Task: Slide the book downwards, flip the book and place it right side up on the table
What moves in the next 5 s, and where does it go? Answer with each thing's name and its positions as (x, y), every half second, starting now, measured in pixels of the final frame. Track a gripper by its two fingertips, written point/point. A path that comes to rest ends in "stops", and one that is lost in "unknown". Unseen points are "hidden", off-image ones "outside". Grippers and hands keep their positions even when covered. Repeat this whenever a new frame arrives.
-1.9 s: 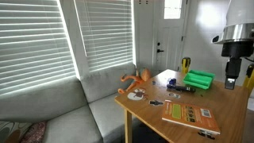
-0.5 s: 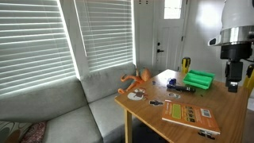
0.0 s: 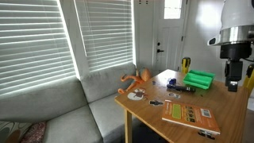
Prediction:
orange and yellow paperback book: (190, 115) (190, 115) (190, 115) (190, 115) (190, 115) (190, 115) (190, 115) (190, 115) (191, 115) (205, 116) (218, 118)
gripper: (229, 86)/(232, 91) (225, 88)/(229, 96) (215, 95)/(222, 106) (208, 97)/(217, 110) (205, 96)/(213, 109) (202, 103)/(207, 112) (200, 108)/(201, 111) (200, 111)/(200, 111) (201, 110)/(201, 110) (215, 112)/(215, 112) (229, 114)/(229, 114)

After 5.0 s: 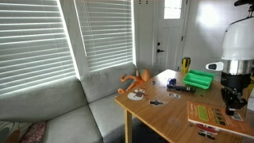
orange and yellow paperback book: (218, 118) (226, 118) stops
gripper: (229, 114)/(229, 114) (241, 116)/(241, 116) (243, 114)/(244, 115) (238, 106)/(246, 113) (237, 105)/(248, 116) (236, 111)/outside (239, 116)/outside (238, 112)/outside (238, 114)/outside (238, 117)/outside (239, 116)/outside

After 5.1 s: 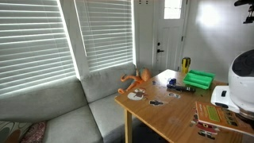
gripper: (239, 116)/outside (239, 117)/outside (239, 116)/outside (238, 116)/outside (240, 115)/outside (242, 116)/(252, 128) (240, 114)/outside (239, 114)/outside (235, 111)/outside (232, 107)/(252, 129) (235, 106)/(252, 128)

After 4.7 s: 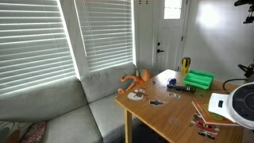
orange and yellow paperback book: (225, 114) (225, 114) (225, 114) (224, 113) (224, 112) (223, 111) (226, 112) (225, 110) (221, 104) (216, 96) (214, 90)
gripper: (233, 107)/(252, 129) (234, 106)/(252, 128) (232, 108)/(250, 129) (233, 108)/(249, 128) (234, 108)/(246, 123) (235, 109)/(244, 122) (238, 111)/(245, 120) (242, 112)/(243, 114) (238, 111)/(239, 112) (235, 100)/(236, 101) (231, 96)/(232, 97)

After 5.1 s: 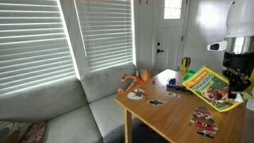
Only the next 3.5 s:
orange and yellow paperback book: (214, 89) (213, 90) (212, 91) (212, 102) (208, 113) stops
gripper: (230, 96)/(231, 98) (227, 100)/(228, 101) (226, 102)/(227, 102) (227, 108)/(229, 109) (227, 103)/(231, 106) (227, 102)/(232, 109) (227, 94)/(230, 104) (234, 74)/(233, 85)

